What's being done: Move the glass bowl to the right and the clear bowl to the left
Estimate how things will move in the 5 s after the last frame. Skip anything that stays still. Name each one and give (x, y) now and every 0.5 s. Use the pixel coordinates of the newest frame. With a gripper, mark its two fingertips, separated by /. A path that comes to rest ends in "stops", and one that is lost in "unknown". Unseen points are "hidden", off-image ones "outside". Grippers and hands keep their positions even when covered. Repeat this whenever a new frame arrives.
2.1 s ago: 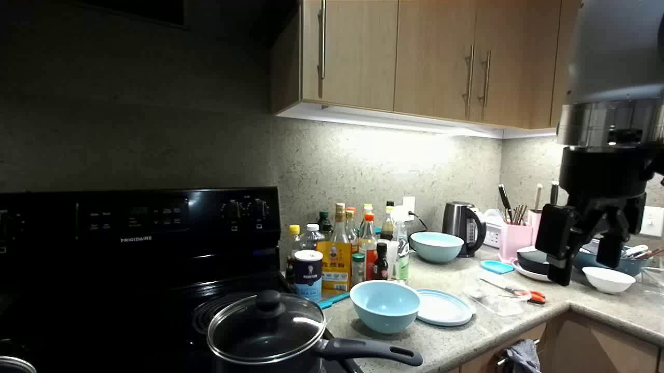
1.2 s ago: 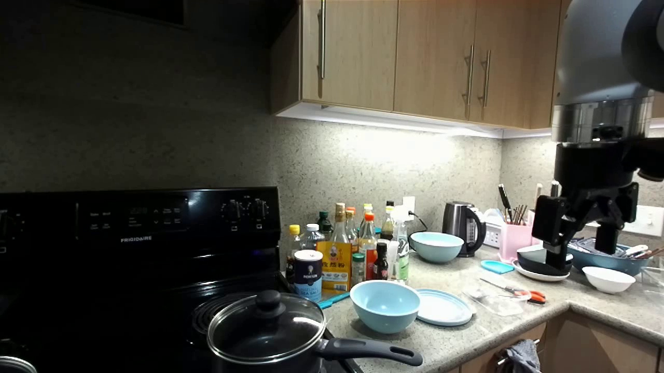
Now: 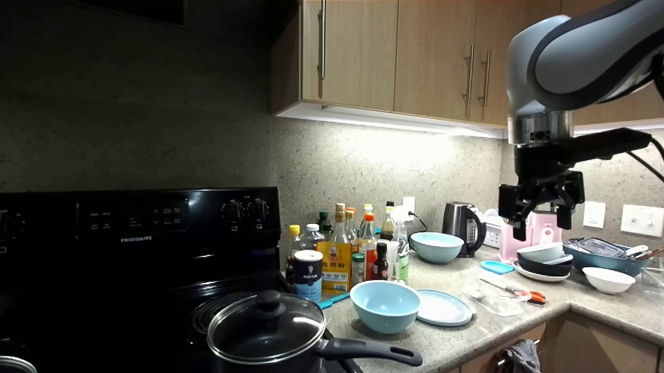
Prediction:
gripper: (564, 228)/(523, 239) (527, 242)/(490, 251) (519, 247)/(483, 256) (509, 255)/(475, 264) (474, 249)/(442, 261) (464, 258)/(430, 265) (451, 282)/(414, 281) (438, 285)/(403, 281) (434, 292)/(400, 287) (433, 296)/(401, 292) (425, 296)/(409, 294)

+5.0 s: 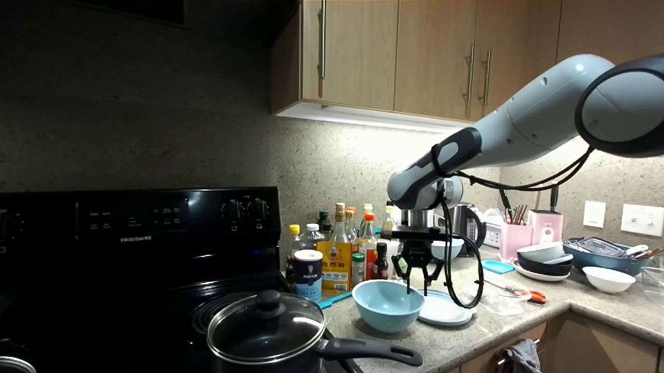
light blue bowl: (388, 306) (388, 305) (389, 305) (388, 303) (385, 296) (406, 291) (429, 285) (440, 280) (445, 256) (444, 242) (440, 245)
gripper: (425, 296)/(409, 294) (426, 294)/(408, 293) (436, 299)/(403, 298) (432, 305)/(408, 304) (422, 299)/(415, 299) (417, 280)/(414, 280) (454, 281)/(451, 281) (480, 287)/(476, 286) (469, 259)/(467, 258) (462, 251)/(460, 249) (460, 253)/(459, 252)

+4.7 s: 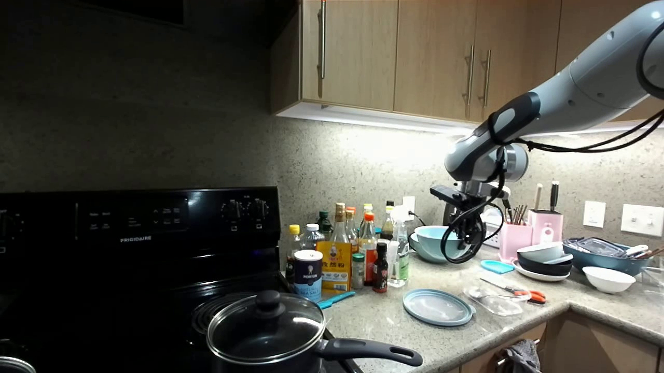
light blue bowl: (443, 241) (439, 246) (435, 254) (432, 263) (433, 269) stops
gripper: (461, 251)/(460, 250) (461, 255)/(459, 254) (460, 258)/(458, 257) (450, 267)/(449, 267) (454, 269)/(448, 266) (470, 264)/(453, 260) (498, 257)/(478, 257) (509, 260)/(485, 260) (515, 264)/(489, 265) (516, 265)/(485, 267) (513, 266)/(481, 270)

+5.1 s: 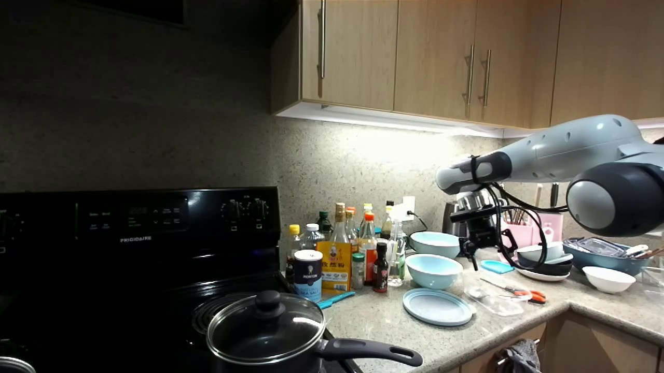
clear plastic container: (497, 297) (497, 297) (497, 297) (497, 297) (498, 297) (499, 298) (511, 301) (512, 298) (501, 288) (489, 276) (464, 274)
gripper: (512, 267)/(479, 271) (515, 278)/(482, 283) (510, 275)/(480, 285) (498, 288)/(470, 301) (502, 292)/(476, 305) (505, 298)/(493, 304) (504, 303)/(501, 304) (503, 301)/(500, 302) (477, 278)/(473, 278) (466, 267)/(463, 268) (452, 273)/(448, 274)

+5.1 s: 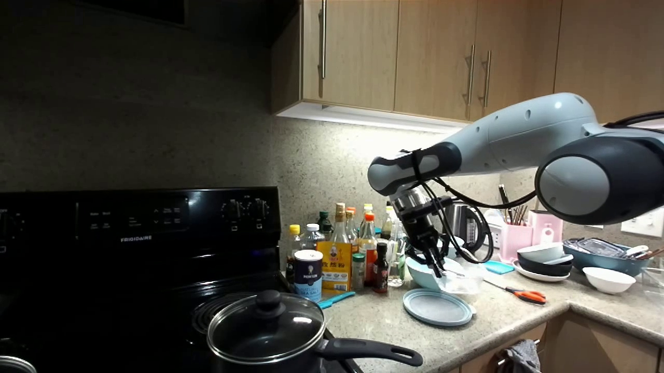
clear plastic container: (457, 276) (451, 278) (431, 286) (404, 299) (396, 306) (396, 319) stops
gripper: (445, 276)/(441, 277) (437, 280)/(434, 281) (422, 287)/(419, 289) (392, 310)/(389, 312) (395, 313)/(392, 315) (399, 318)/(395, 323) (407, 306)/(391, 321) (431, 283)/(407, 305) (444, 280)/(417, 300) (464, 283)/(434, 298) (504, 299)/(469, 308)

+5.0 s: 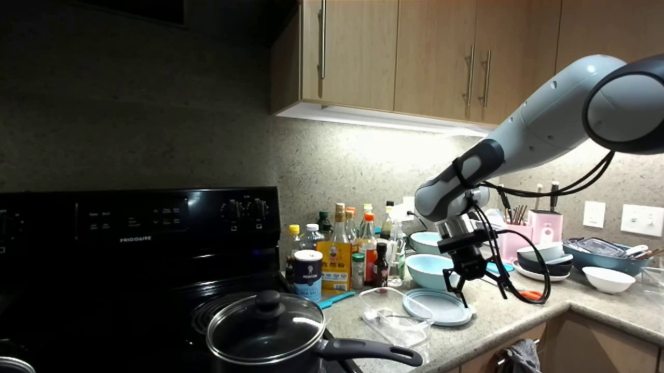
gripper: (504, 299)/(469, 308) (488, 288)/(453, 291) (484, 268)/(452, 262) (485, 268)/(453, 263) (496, 270)/(464, 268) (493, 270)/(461, 269) (484, 268)/(454, 266) (491, 276)/(460, 277) (490, 276)/(459, 278) (476, 259)/(447, 259) (474, 259)/(445, 259)

